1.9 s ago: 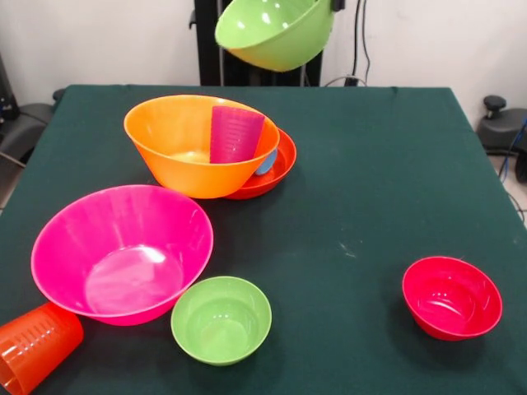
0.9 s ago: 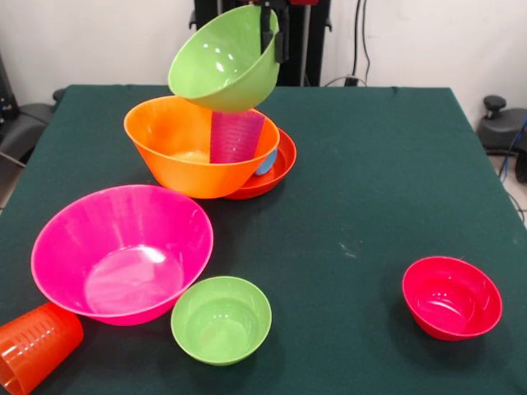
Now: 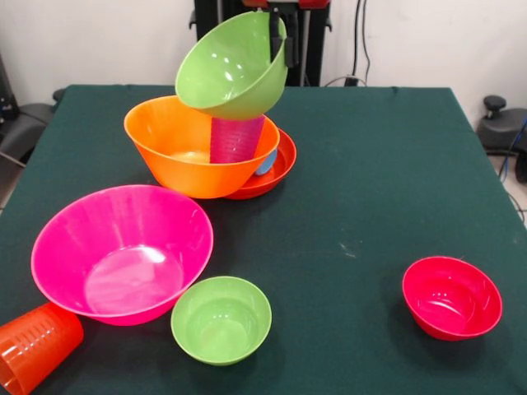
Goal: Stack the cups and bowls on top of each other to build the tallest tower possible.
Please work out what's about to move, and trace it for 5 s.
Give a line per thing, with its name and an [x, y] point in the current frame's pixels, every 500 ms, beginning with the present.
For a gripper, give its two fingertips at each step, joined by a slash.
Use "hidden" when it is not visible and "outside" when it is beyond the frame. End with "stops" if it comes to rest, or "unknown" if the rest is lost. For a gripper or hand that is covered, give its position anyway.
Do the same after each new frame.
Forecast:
large green bowl: [233, 67] [233, 67] [243, 97] [236, 114] stops
magenta cup: [235, 138] [235, 138] [230, 138] [180, 136] stops
gripper: [287, 65]/[287, 65] [287, 62]/[287, 62] [290, 60]/[279, 60] [306, 57]/[271, 58] [317, 54]/[281, 56] [317, 52]/[280, 53] [349, 81]/[307, 83] [416, 97]/[368, 101] [440, 124]/[393, 126] [430, 174]/[392, 173] [401, 211]/[369, 208]

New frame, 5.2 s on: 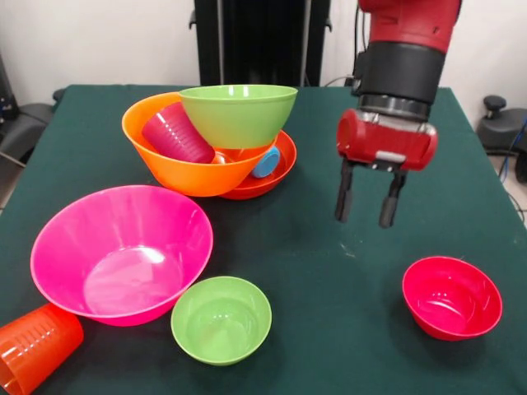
gripper: [386, 225]/[353, 220] [349, 245]/[315, 238] [349, 220]/[312, 207] [414, 195]/[372, 182] [465, 195]/[418, 185] [524, 195]/[473, 188] outside/[492, 189] outside/[494, 194] outside/[501, 199] [506, 210]/[471, 210] [475, 216]/[444, 214]

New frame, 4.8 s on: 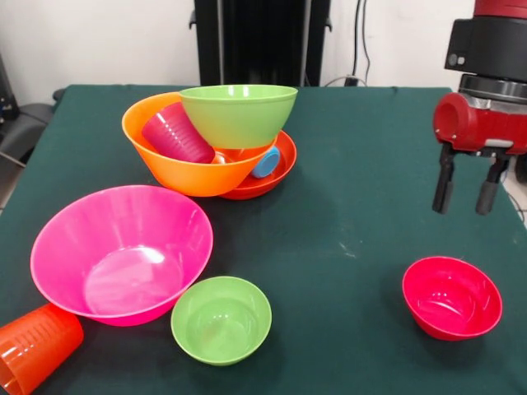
gripper: [485, 213]/[453, 212] [462, 219]/[431, 217] [432, 224]/[402, 221] [406, 227]/[376, 222] [368, 210]/[332, 199] [353, 200]/[316, 185] [345, 195]/[308, 179] [343, 211]/[303, 197] [353, 209]/[312, 201] [399, 179]/[356, 176] [525, 158]/[476, 158]

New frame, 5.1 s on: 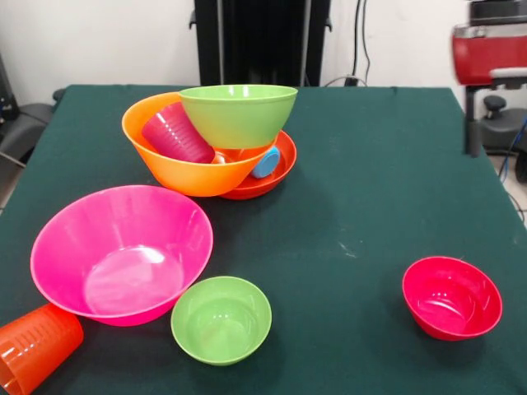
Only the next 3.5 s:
gripper: outside/[484, 155] outside outside outside outside [512, 256]/[471, 248] [461, 257]/[423, 251] [464, 264]/[426, 259]

